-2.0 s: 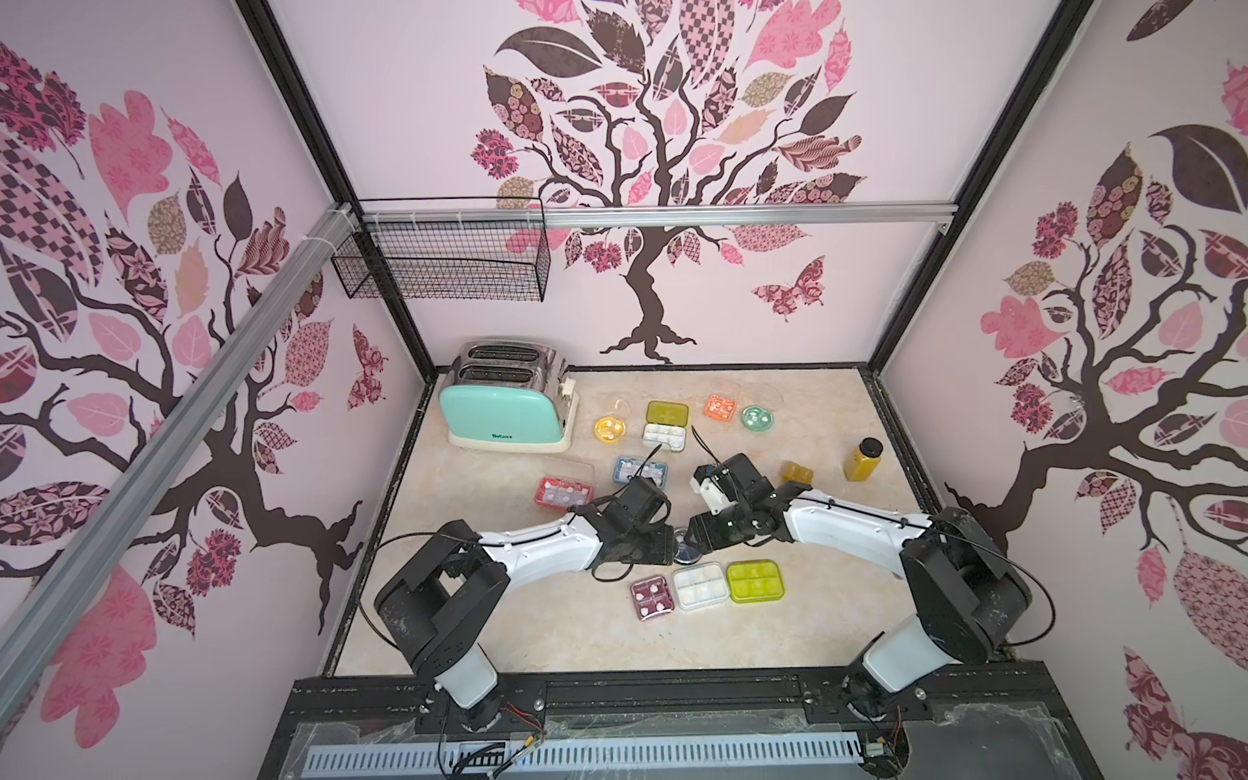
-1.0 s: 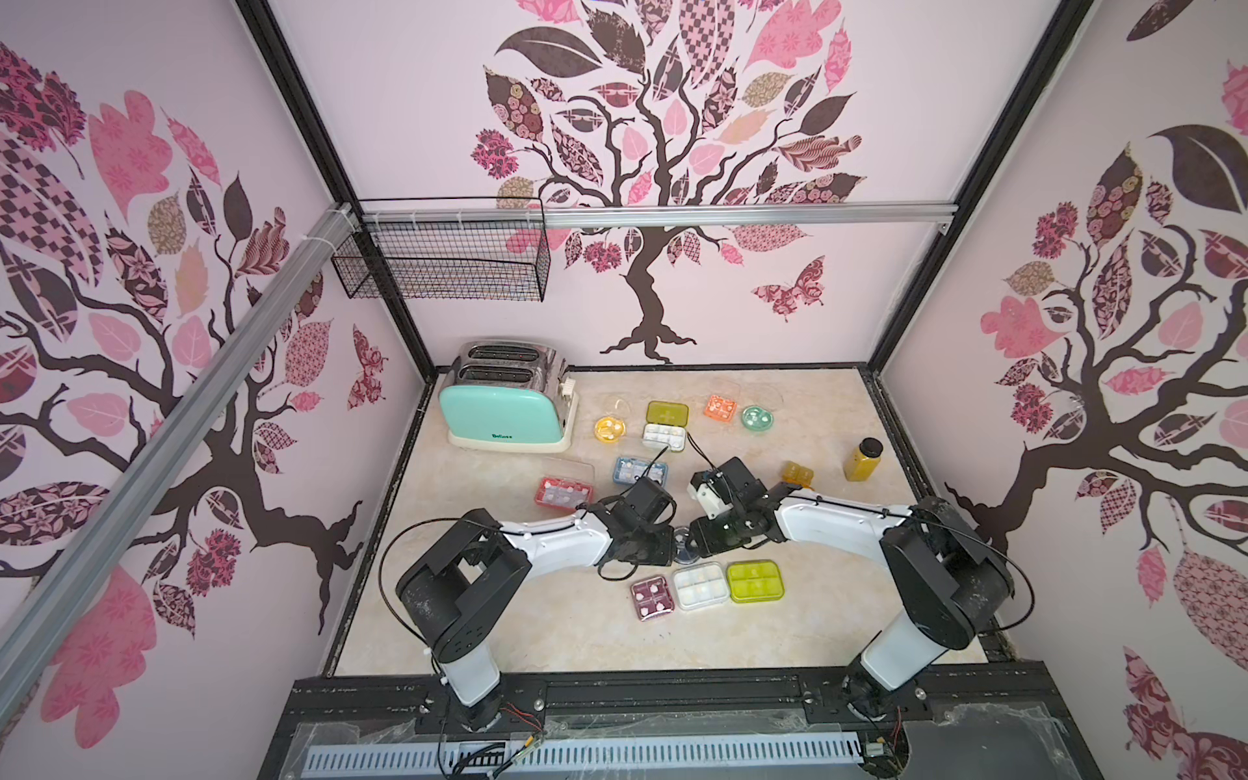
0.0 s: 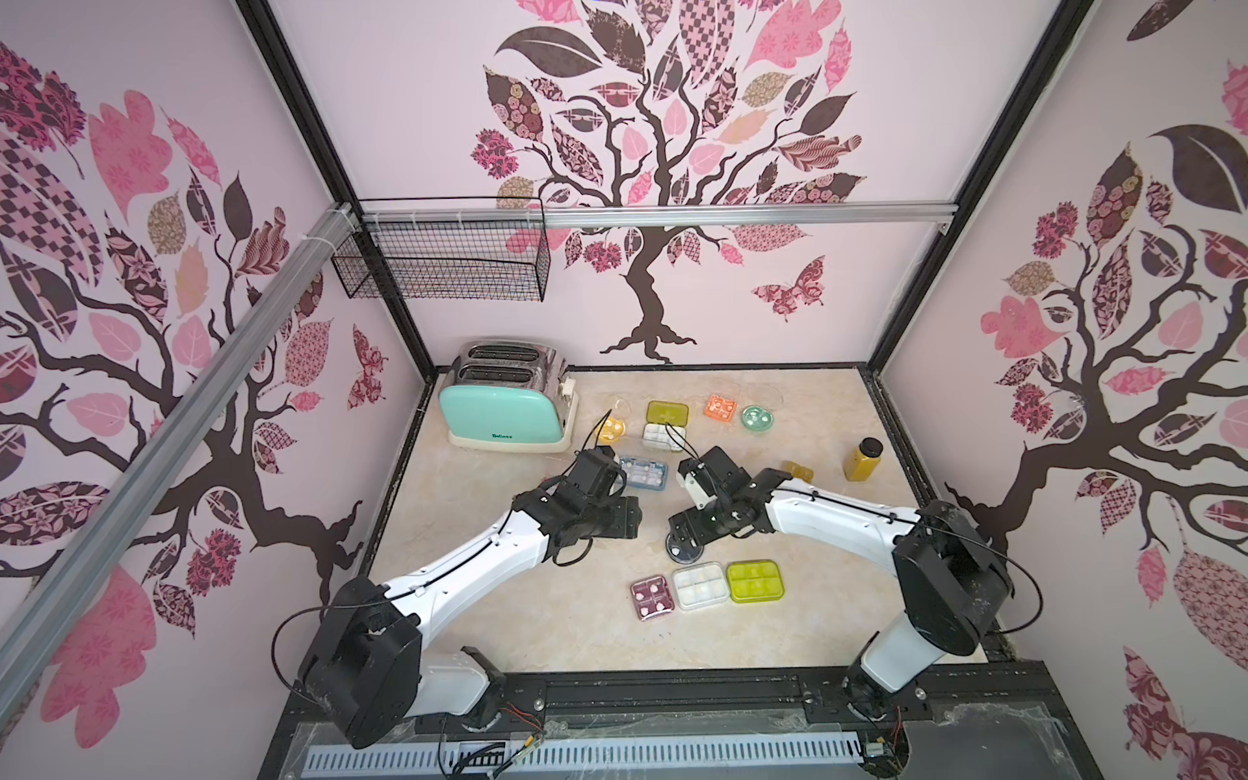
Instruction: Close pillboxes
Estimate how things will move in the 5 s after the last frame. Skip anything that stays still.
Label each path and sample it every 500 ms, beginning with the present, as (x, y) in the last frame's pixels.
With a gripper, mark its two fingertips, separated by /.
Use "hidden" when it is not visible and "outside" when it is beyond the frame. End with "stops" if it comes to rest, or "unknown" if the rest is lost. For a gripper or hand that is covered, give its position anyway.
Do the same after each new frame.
dark round pillbox: (684, 546) (684, 546) (684, 546) (684, 546) (718, 534) (803, 552) (799, 567) stops
robot's left gripper: (605, 515)/(640, 516) (602, 524)/(636, 526) (602, 525)/(636, 528) (602, 526)/(635, 528) (596, 528)/(629, 530) (598, 524)/(631, 526) (596, 529)/(628, 531) (596, 528)/(628, 531) (596, 490)/(626, 490) (602, 464)/(624, 464) (608, 467)/(621, 467)
robot's right gripper: (672, 539)/(711, 522) (666, 556)/(704, 532) (668, 557)/(703, 534) (670, 555)/(700, 535) (701, 537)/(734, 525) (782, 548)/(821, 555) (780, 566)/(818, 578) (774, 567)/(820, 580) (766, 534)/(814, 544) (744, 539)/(789, 546) (740, 536)/(783, 541)

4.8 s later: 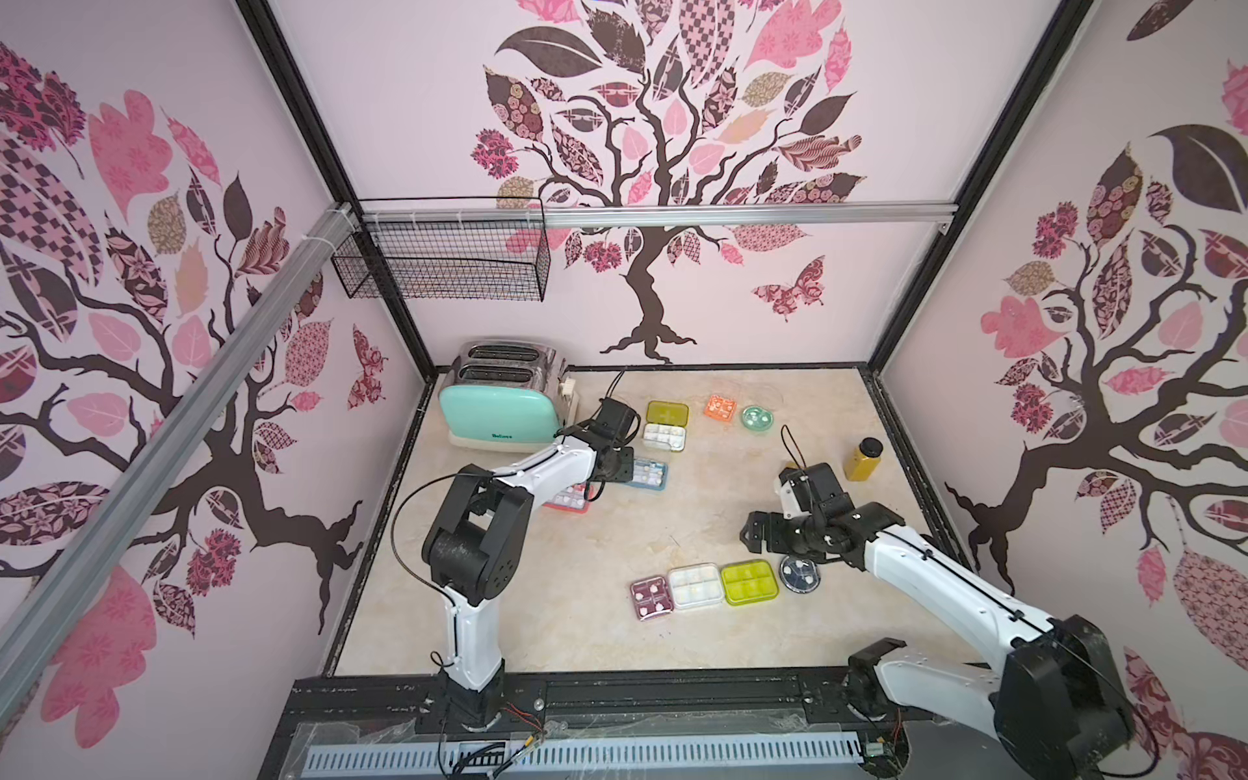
blue rectangular pillbox: (640, 472) (640, 472) (645, 472) (669, 497) (679, 526) stops
robot's left gripper: (604, 467)/(622, 467) (608, 472)/(620, 473) (616, 474)/(620, 474) (636, 499)/(639, 500) (645, 530)/(648, 531) (639, 525)/(649, 526) (639, 553)/(647, 553) (645, 550)/(653, 550) (646, 550)/(653, 550) (645, 548)/(652, 548) (624, 537)/(651, 538)
robot's right gripper: (741, 537)/(785, 543) (740, 536)/(783, 540) (740, 536)/(783, 540) (739, 542)/(782, 545) (735, 537)/(777, 541) (714, 502)/(750, 501) (690, 489)/(710, 485) (687, 498)/(700, 495) (683, 505)/(690, 503) (678, 524)/(685, 521) (678, 533)/(705, 527)

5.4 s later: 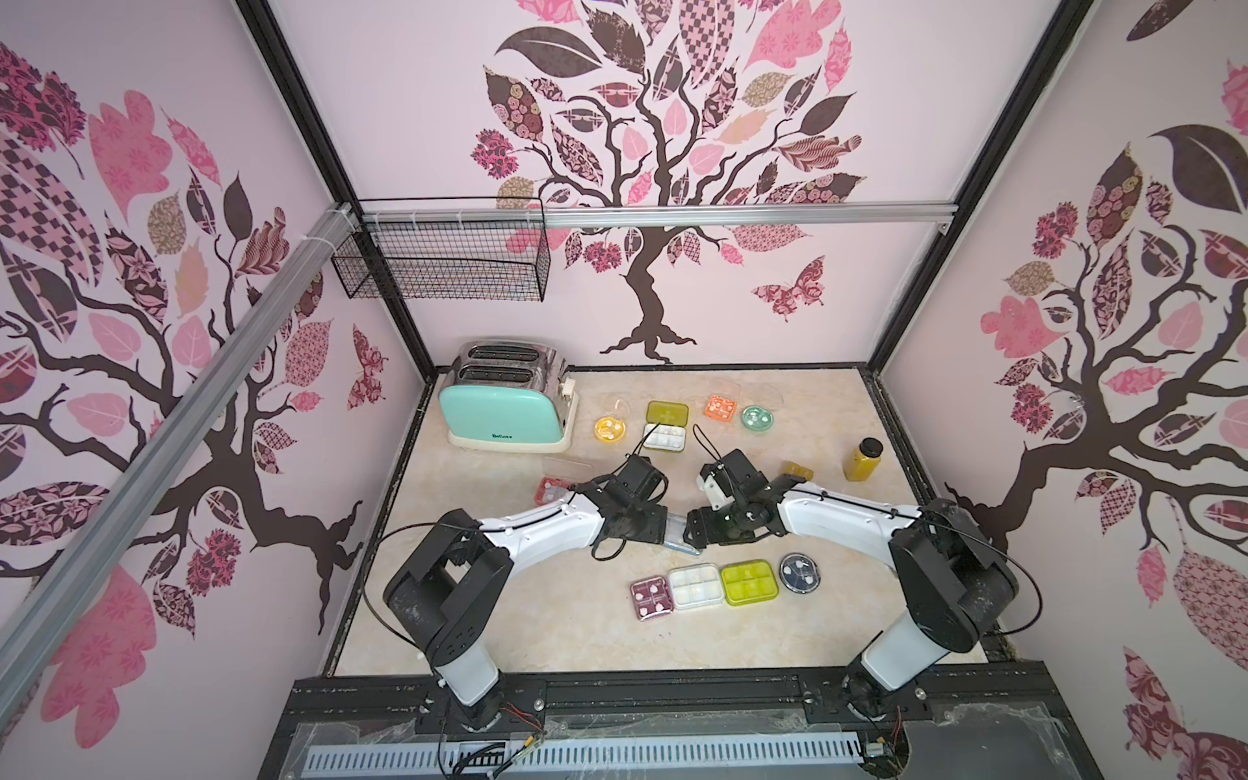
red rectangular pillbox: (564, 493) (564, 493) (564, 493) (564, 493) (564, 493) (564, 493) (564, 493) (564, 493) (565, 495) (581, 506) (601, 521)
robot's left gripper: (634, 523)/(663, 527) (639, 527)/(661, 530) (647, 523)/(664, 524) (645, 528)/(670, 529) (634, 544)/(657, 546) (568, 499)/(602, 496) (513, 494)/(551, 482) (518, 493)/(540, 484) (529, 491)/(546, 485) (551, 504)/(567, 501) (565, 521)/(581, 518)

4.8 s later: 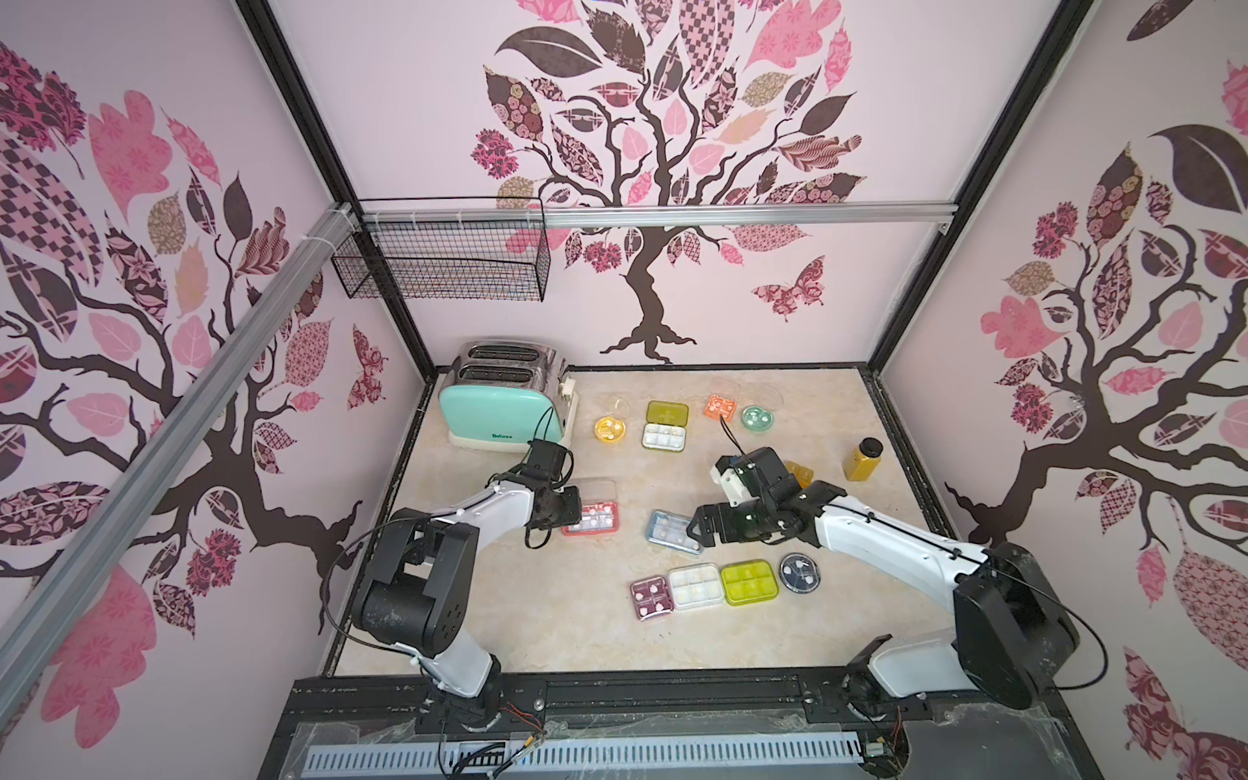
red rectangular pillbox: (591, 515) (616, 530) stops
robot's left gripper: (561, 515)/(577, 512) (587, 527)/(603, 526) (590, 512)/(609, 511) (591, 561)/(608, 557) (598, 559)/(611, 555) (600, 558)/(613, 554) (598, 557)/(610, 553) (584, 569)/(600, 564) (575, 530)/(602, 524) (579, 532)/(605, 528) (582, 536)/(608, 533)
robot's right gripper: (688, 532)/(726, 528) (671, 510)/(698, 508) (650, 497)/(668, 496) (636, 489)/(648, 486) (631, 504)/(642, 501) (628, 512)/(640, 508) (626, 523)/(638, 518) (628, 535)/(646, 529) (642, 551)/(667, 547) stops

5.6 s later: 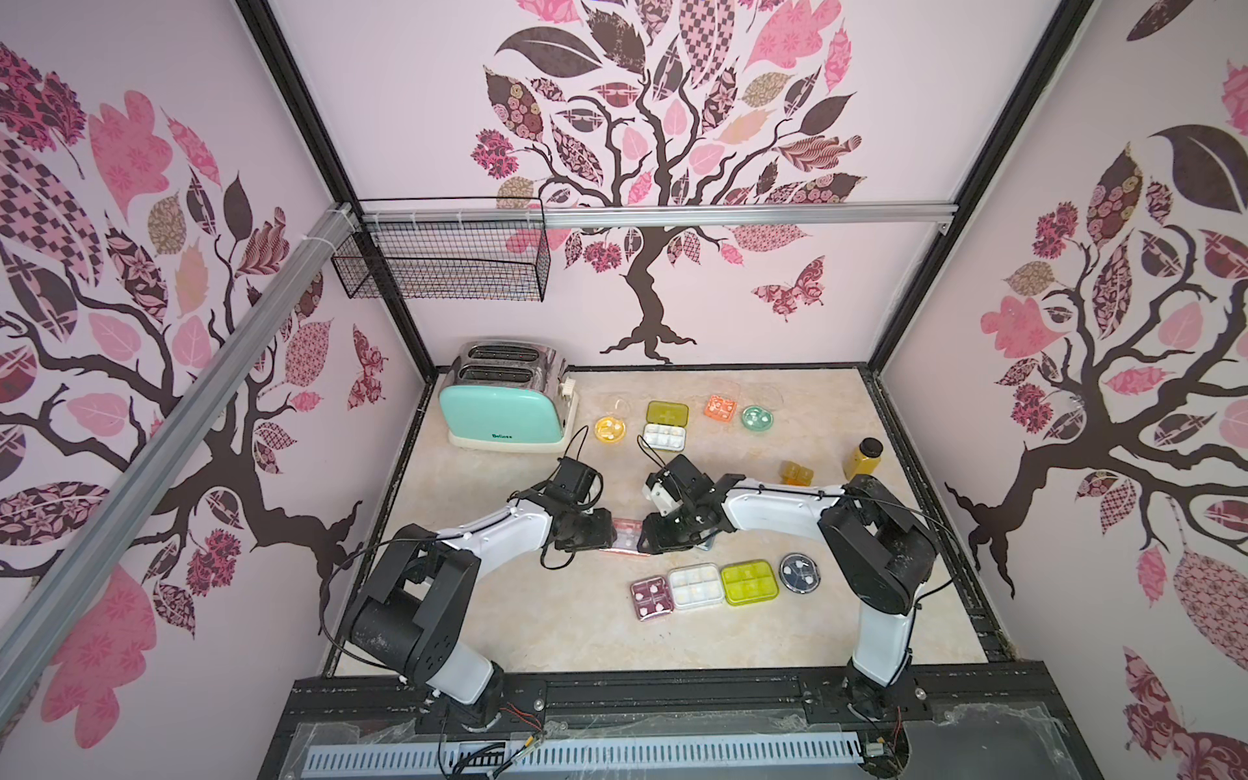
yellow round pillbox: (610, 427) (610, 427) (610, 427) (610, 427) (610, 427) (610, 428) (609, 429) (612, 446) (616, 482) stops
robot's left gripper: (593, 539)/(615, 537) (584, 513)/(609, 512) (580, 438)/(605, 438) (579, 431)/(597, 431) (580, 418)/(594, 416) (585, 421)/(597, 420) (589, 427)/(595, 426) (597, 438)/(601, 438) (596, 481)/(600, 481) (586, 487)/(590, 487) (599, 487)/(603, 487)
robot's right gripper: (639, 549)/(655, 547) (637, 523)/(665, 523) (663, 534)/(692, 533) (676, 558)/(704, 557) (674, 559)/(703, 556) (675, 559)/(704, 556) (675, 558)/(704, 555) (674, 549)/(703, 547) (672, 550)/(704, 548) (671, 548)/(704, 547) (672, 525)/(701, 527)

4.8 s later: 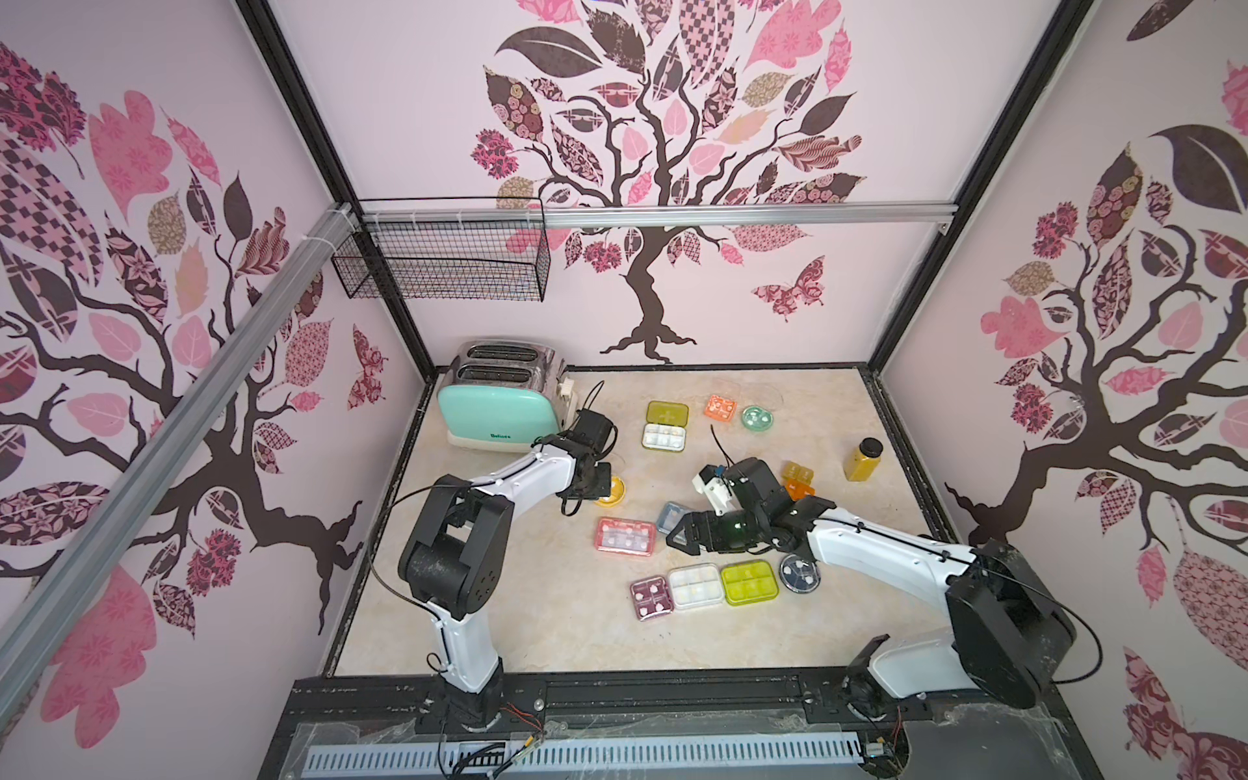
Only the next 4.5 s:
yellow round pillbox: (608, 489) (632, 489) stops
robot's left gripper: (588, 488)/(592, 488) (613, 485)/(618, 485) (605, 492)/(619, 492) (614, 511)/(627, 510) (617, 511)/(628, 510) (618, 509)/(629, 508) (618, 508)/(629, 507) (619, 508)/(630, 507) (611, 507)/(627, 506) (591, 490)/(629, 481)
robot's right gripper: (668, 540)/(699, 540) (669, 496)/(695, 498) (649, 452)/(665, 449) (637, 447)/(654, 444) (629, 455)/(644, 452) (630, 456)/(641, 454) (634, 469)/(642, 467) (625, 479)/(635, 476) (620, 483)/(635, 479) (639, 463)/(663, 464)

